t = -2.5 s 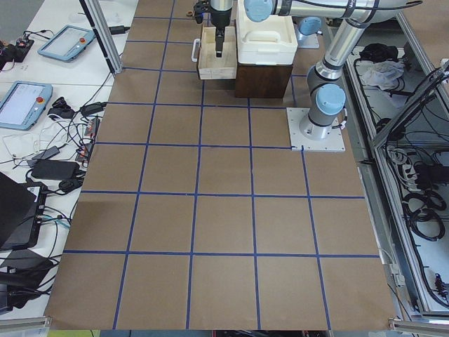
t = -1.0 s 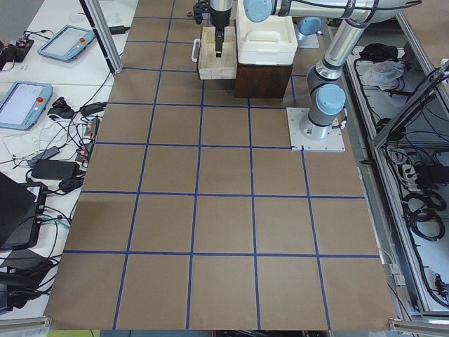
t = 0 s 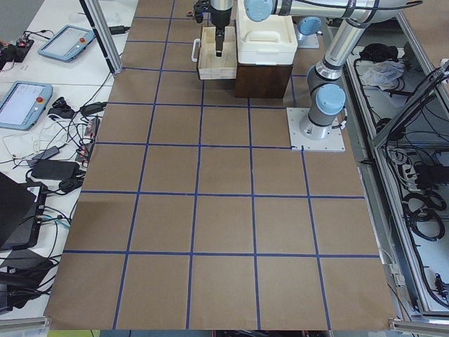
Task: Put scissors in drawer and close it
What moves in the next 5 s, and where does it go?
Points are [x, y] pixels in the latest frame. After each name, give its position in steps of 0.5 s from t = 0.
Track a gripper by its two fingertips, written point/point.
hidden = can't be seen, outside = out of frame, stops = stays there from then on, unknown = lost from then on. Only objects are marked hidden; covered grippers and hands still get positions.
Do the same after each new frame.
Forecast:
robot's right gripper: outside outside outside outside outside outside outside [200, 1]/outside [202, 5]/[189, 5] [203, 8]/[190, 8] [201, 9]/[192, 9]

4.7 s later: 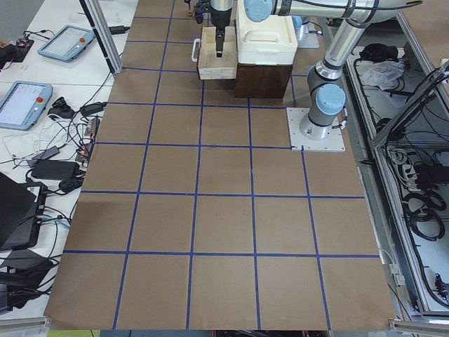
orange-handled scissors: [194, 13] [195, 13] [195, 13] [194, 5] hidden hidden [196, 11] [202, 26] [209, 41] [213, 48] [214, 52]
robot's right gripper: [202, 8]/[191, 8] [200, 9]/[193, 10] [198, 8]/[194, 8] [195, 0]/[190, 0] outside outside [199, 10]/[194, 10] [208, 24]/[202, 24] [215, 40]/[209, 39] [220, 50]/[214, 49] [222, 52]/[216, 52]

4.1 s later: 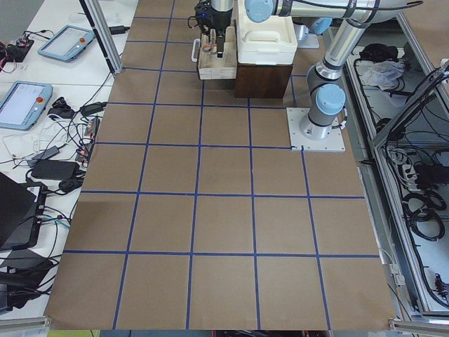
orange-handled scissors: [211, 44] [213, 49] [215, 53] [217, 57] stops
robot's left gripper: [220, 58]/[221, 44] [220, 58]/[221, 44] [220, 58]/[221, 44] [220, 59]/[221, 45] [219, 59]/[220, 45] [207, 60]/[208, 46] [187, 51]/[186, 38] [176, 50]/[176, 38] [179, 54]/[178, 42] [180, 61]/[180, 50] [186, 63]/[185, 53]
robot's right gripper: [216, 43]/[211, 43] [221, 51]/[215, 51] [222, 52]/[216, 51] [224, 47]/[211, 46] [215, 30]/[201, 22] [208, 3]/outside outside outside outside stops

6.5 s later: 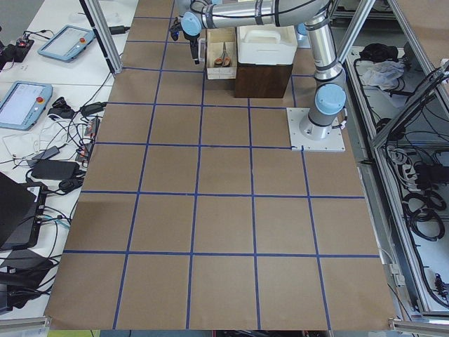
orange-handled scissors: [223, 58] [227, 58] [232, 58] [235, 58] hidden hidden hidden hidden hidden hidden hidden
wooden drawer with white handle: [224, 53] [228, 53] [232, 53] [237, 53] [241, 53] [243, 53] [245, 53] [247, 53] stops
robot's left gripper: [198, 64]/[197, 55] [203, 65]/[202, 55] [207, 64]/[206, 54] [211, 65]/[210, 55] [215, 65]/[214, 55] [218, 65]/[217, 55] [223, 65]/[222, 56] [225, 65]/[224, 56] [229, 63]/[227, 54] [230, 62]/[228, 53] [233, 61]/[231, 52]

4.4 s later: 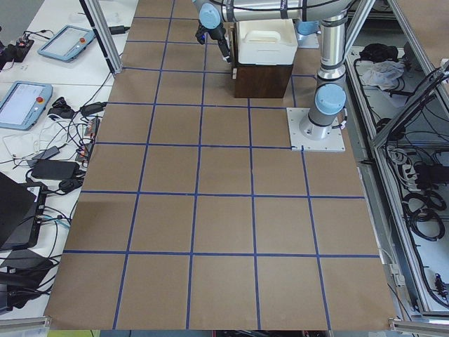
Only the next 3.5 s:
robot's left gripper: [230, 62]/[228, 53] [232, 62]/[230, 53] [235, 61]/[232, 52] [232, 60]/[229, 51] [219, 55]/[216, 44] [207, 55]/[203, 42] [208, 52]/[205, 38] [210, 53]/[208, 39]

